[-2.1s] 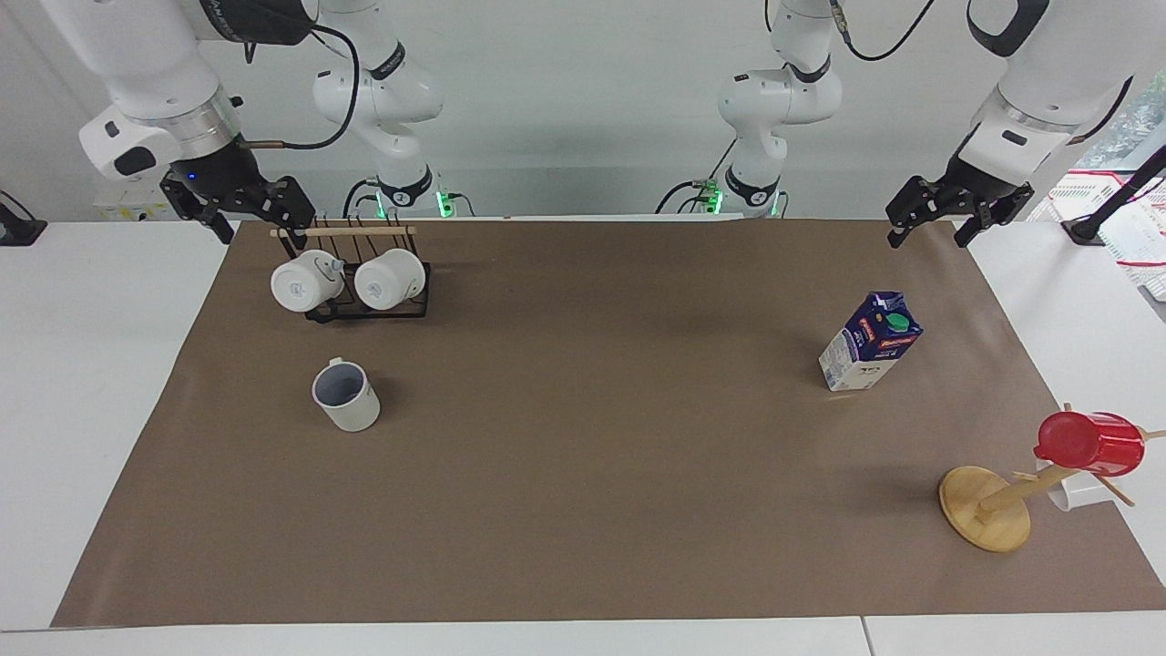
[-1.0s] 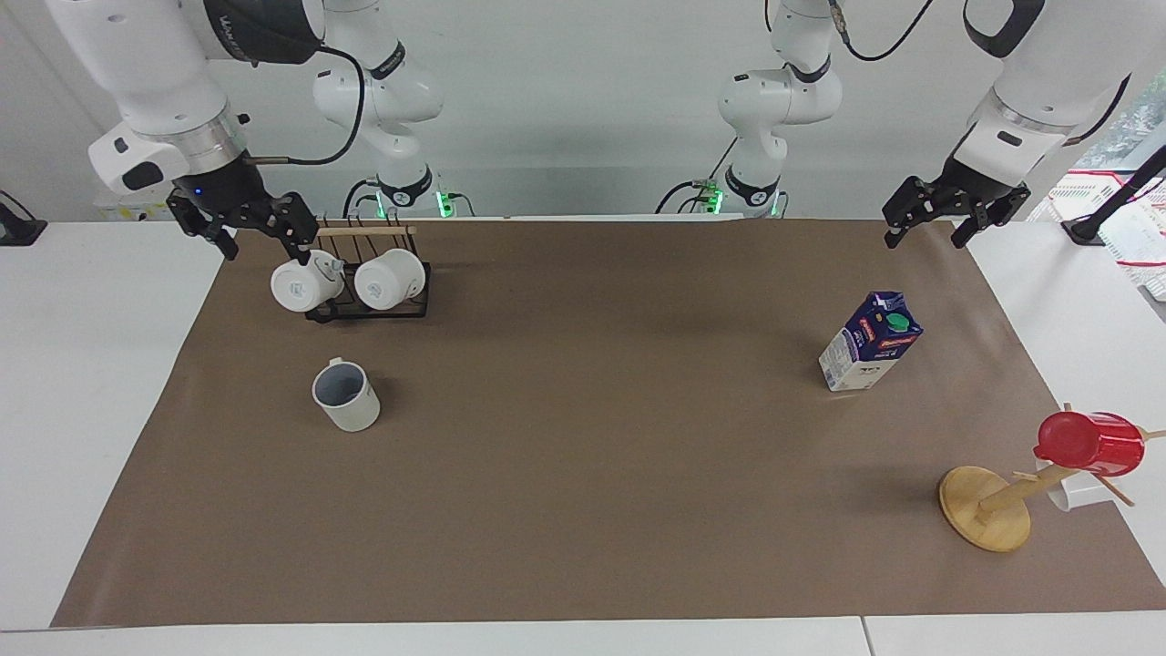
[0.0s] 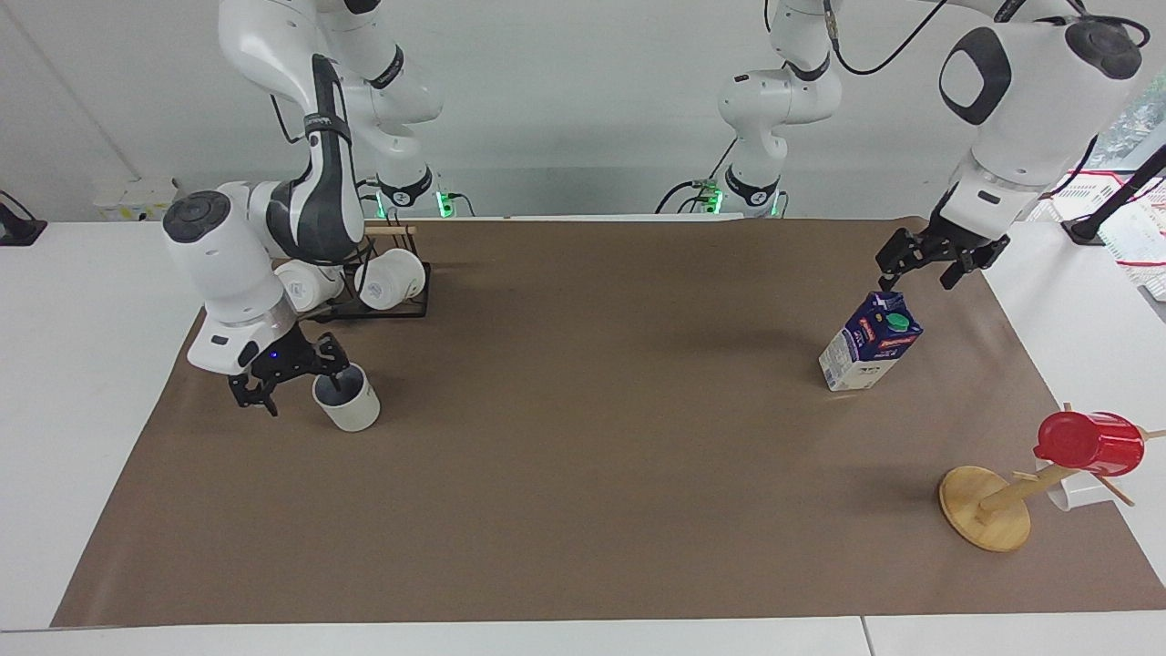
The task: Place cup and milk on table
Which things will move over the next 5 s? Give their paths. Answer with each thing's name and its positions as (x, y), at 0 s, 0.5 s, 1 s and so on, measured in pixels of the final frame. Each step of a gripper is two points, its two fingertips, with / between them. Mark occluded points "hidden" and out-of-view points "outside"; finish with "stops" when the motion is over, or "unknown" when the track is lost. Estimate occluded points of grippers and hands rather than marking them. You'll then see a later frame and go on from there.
white mug with dark interior: (346, 395) (346, 395) (351, 395) (405, 389) (518, 382) (537, 379) stops
blue and white milk carton: (869, 344) (869, 344) (869, 344) (872, 346) (887, 343) (903, 319) (853, 326) (718, 349) (635, 366) (603, 368) (599, 362)
robot's left gripper: (887, 290)/(944, 287) (877, 315)/(929, 310) (866, 324)/(916, 319) (881, 333)/(906, 330) (904, 318)/(927, 315) (927, 285)/(952, 283) (861, 299)/(887, 297) (709, 323)/(734, 320) (616, 345)/(640, 341) (596, 346)/(620, 342) (585, 336)/(609, 333)
robot's right gripper: (277, 411)/(335, 389) (293, 424)/(339, 402) (322, 415)/(326, 413) (376, 403)/(379, 402) (511, 388)/(513, 387) (516, 388)/(518, 388) (508, 390)/(524, 384) (434, 372)/(493, 360) (318, 319)/(383, 316) (226, 245)/(292, 252) (231, 244)/(296, 252)

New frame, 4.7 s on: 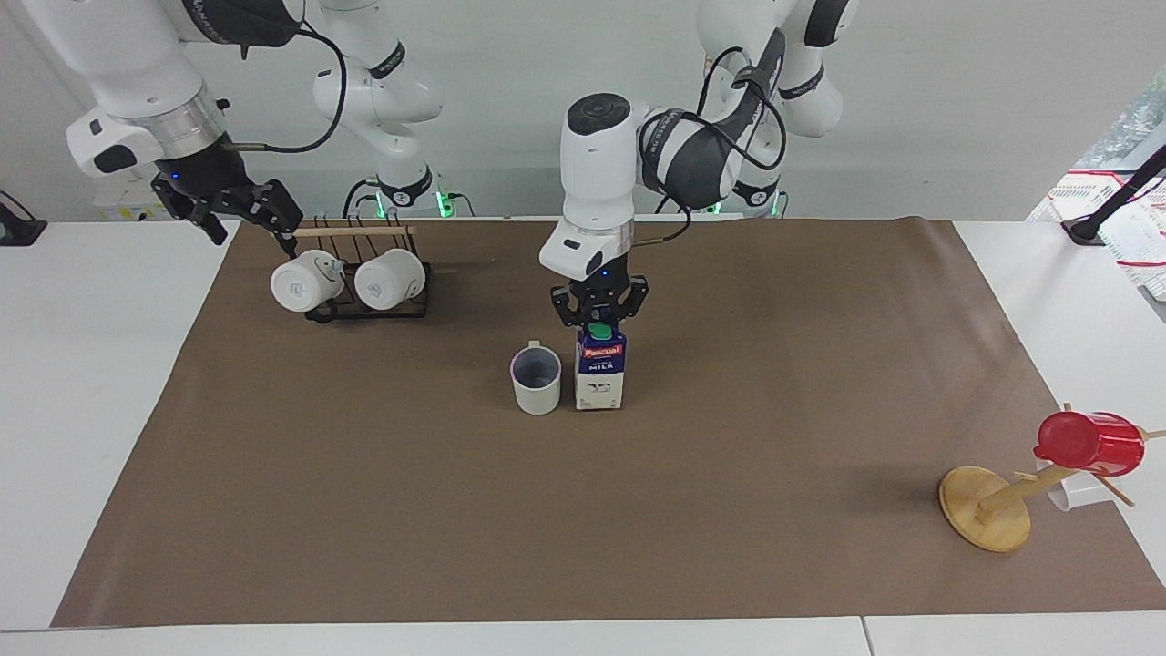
robot's left gripper: (586, 340)/(611, 336) (586, 337)/(610, 333) (586, 337)/(610, 333) (586, 340)/(610, 336) (578, 341)/(625, 333) (629, 305)/(687, 292) (771, 303)/(827, 293) (879, 247)/(939, 242) (901, 233)/(963, 230) stops

